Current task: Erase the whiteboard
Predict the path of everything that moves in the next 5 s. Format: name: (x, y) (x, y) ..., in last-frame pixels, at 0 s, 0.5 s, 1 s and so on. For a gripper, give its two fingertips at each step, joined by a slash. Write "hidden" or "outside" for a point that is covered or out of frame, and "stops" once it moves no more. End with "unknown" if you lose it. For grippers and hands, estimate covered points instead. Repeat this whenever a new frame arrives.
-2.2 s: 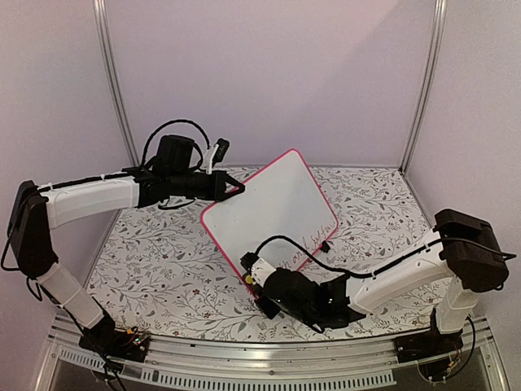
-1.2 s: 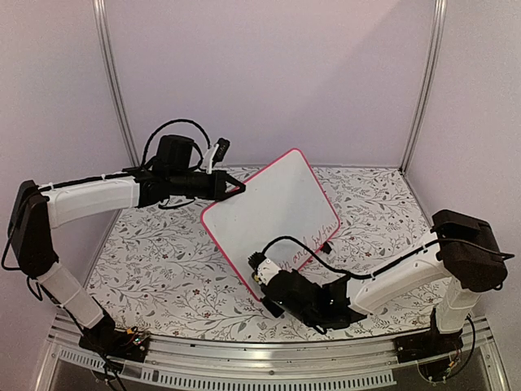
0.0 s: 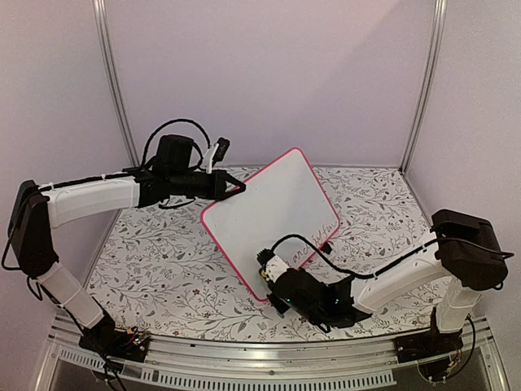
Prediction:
yellow and black eraser: (269, 280) (269, 267) (269, 263) (265, 257) (264, 254) (264, 251) (277, 263) (278, 260) (279, 255) (284, 260) (286, 262)
robot's right gripper: (268, 277)/(275, 272) (265, 263)/(273, 258) (273, 270)/(281, 265) (262, 255)/(269, 250) (267, 274)/(274, 268) (261, 250)/(269, 245) (280, 267)/(288, 263) (269, 248)/(277, 244) (282, 262)/(290, 258) (272, 251)/(280, 247) (280, 261)/(288, 257)

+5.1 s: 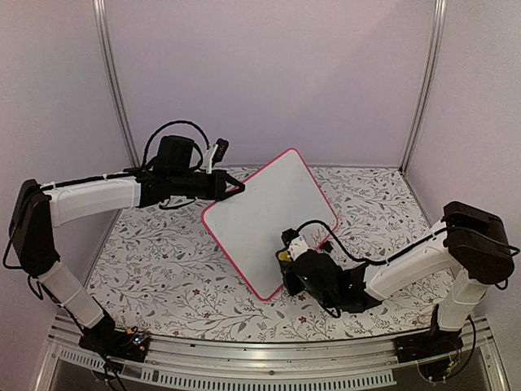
yellow and black eraser: (287, 262) (278, 247) (290, 258) (278, 242) (295, 254) (287, 247) (291, 253) (285, 251) (280, 250) (283, 255) (286, 261)
robot's right gripper: (282, 263)/(290, 259) (275, 246)/(283, 242) (286, 258)/(294, 255) (275, 242)/(283, 237) (291, 254)/(299, 251) (284, 247)/(292, 243) (288, 254)/(295, 251) (283, 250)/(291, 246) (275, 253)/(283, 250) (279, 259)/(287, 255) (282, 266)/(289, 262)

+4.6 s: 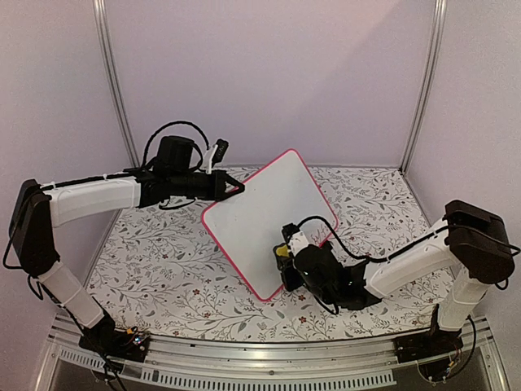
yellow and black eraser: (283, 256) (286, 263) (291, 247) (299, 244) (303, 242) (306, 241) (304, 244) (297, 248) (313, 240) (311, 240) (299, 246)
robot's right gripper: (279, 259)/(287, 256) (282, 265)/(289, 262) (287, 247)/(294, 244) (294, 243)/(302, 240) (296, 248)/(303, 246) (301, 239)/(309, 237) (298, 245)/(306, 242) (293, 247)/(301, 244) (319, 237)/(326, 235) (309, 240)/(317, 237) (293, 249)/(300, 245)

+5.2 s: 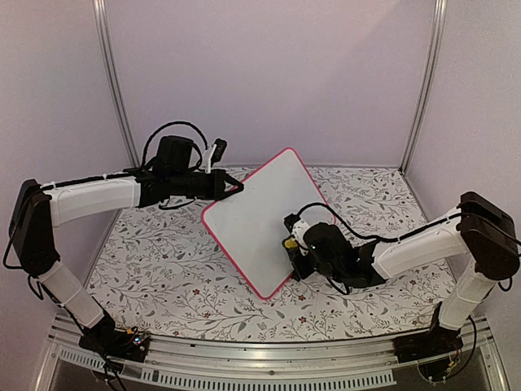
yellow and black eraser: (294, 248) (314, 236) (314, 238) (301, 248) (308, 240) (315, 232) (300, 244) (316, 229) (311, 231) (311, 225) (308, 224)
robot's right gripper: (290, 250)/(297, 246) (313, 236)/(320, 233) (313, 236)/(320, 233) (296, 250)/(303, 245) (296, 250)/(304, 246) (315, 229)/(322, 226) (294, 246)/(301, 242) (315, 229)/(322, 226) (305, 232)/(312, 229) (303, 225)/(310, 222) (309, 227)/(316, 224)

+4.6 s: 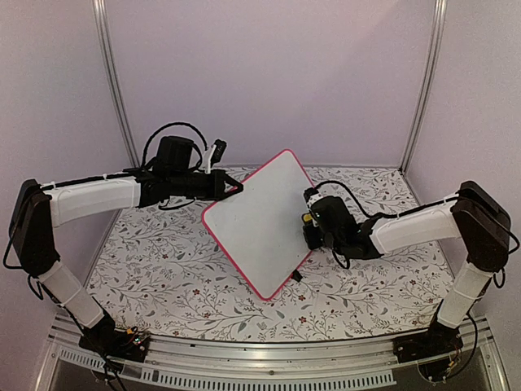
yellow and black eraser: (311, 225) (308, 224) (305, 224) (307, 226) (312, 223) (309, 230) (306, 232) (310, 204) (312, 224) (303, 243) (298, 248)
robot's right gripper: (308, 225)/(315, 222) (305, 229)/(311, 226) (306, 225)/(313, 222) (301, 225)/(307, 223) (305, 223)/(310, 223) (303, 232)/(308, 231) (303, 231)/(308, 231) (307, 202)/(312, 202) (306, 225)/(312, 225) (300, 248)/(305, 247) (286, 257)/(292, 256)

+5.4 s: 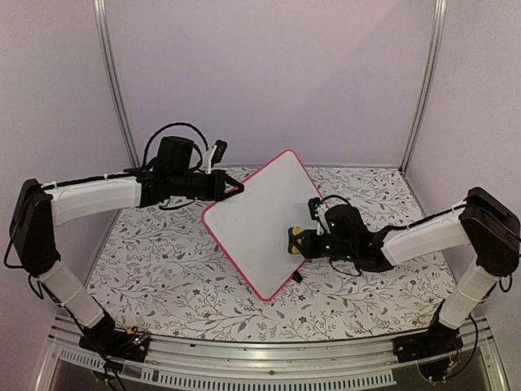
yellow and black eraser: (296, 240) (311, 220) (315, 216) (317, 222) (318, 230) (320, 227) (324, 217) (326, 217) (325, 224) (321, 219) (317, 212)
robot's right gripper: (293, 239)/(300, 239) (310, 216)/(316, 216) (311, 215)/(317, 216) (313, 223)/(319, 224) (313, 232)/(319, 232) (317, 219)/(324, 219) (322, 203)/(328, 203) (322, 217)/(328, 218) (320, 225)/(326, 226) (318, 224)/(324, 224) (311, 208)/(317, 209)

